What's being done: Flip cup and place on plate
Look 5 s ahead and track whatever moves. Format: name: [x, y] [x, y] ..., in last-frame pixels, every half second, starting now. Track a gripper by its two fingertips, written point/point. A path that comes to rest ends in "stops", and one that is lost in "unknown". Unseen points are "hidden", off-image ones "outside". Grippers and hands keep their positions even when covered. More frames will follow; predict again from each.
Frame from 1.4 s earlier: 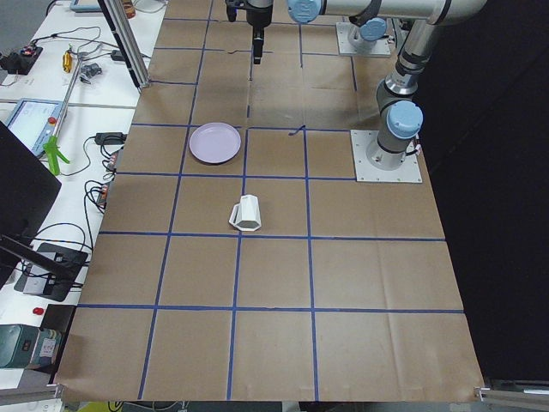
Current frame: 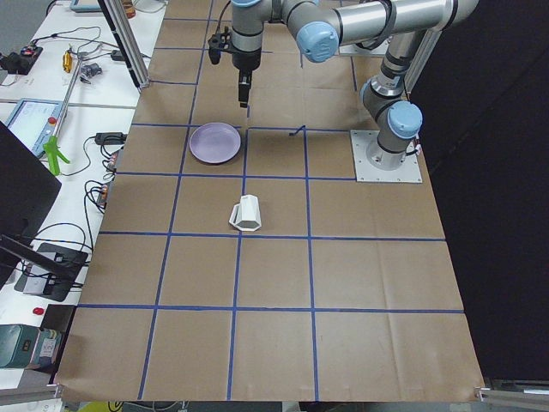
white faceted cup: [246, 213] [246, 213] hidden hidden hidden hidden [246, 213] [246, 213] [244, 211] [242, 195] [240, 176]
robot's left gripper: [244, 106]/[246, 86] [232, 172]/[239, 147] [235, 218]/[244, 190] [244, 227]/[250, 198] [247, 237]/[247, 209] [246, 234]/[247, 210] [249, 226]/[252, 205] [245, 222]/[248, 201] [240, 211]/[241, 200] [240, 198]/[240, 198] [238, 179]/[238, 179]

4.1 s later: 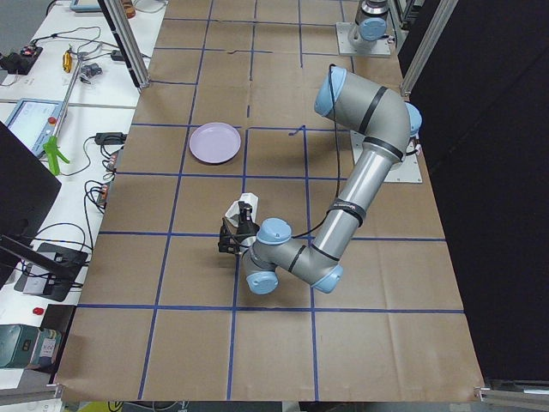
white faceted cup: [244, 211] [242, 193] [239, 174] [228, 154] [215, 136] [209, 122] [209, 118] [217, 130] stops
robot's left gripper: [240, 209]/[241, 201] [239, 197]/[239, 196] [238, 177]/[237, 176] [226, 147]/[226, 145] [208, 118]/[208, 117] [202, 95]/[202, 95] [210, 108]/[210, 107] [217, 122]/[217, 122] [215, 126]/[215, 124] [216, 123]/[218, 109] [228, 95]/[229, 78]

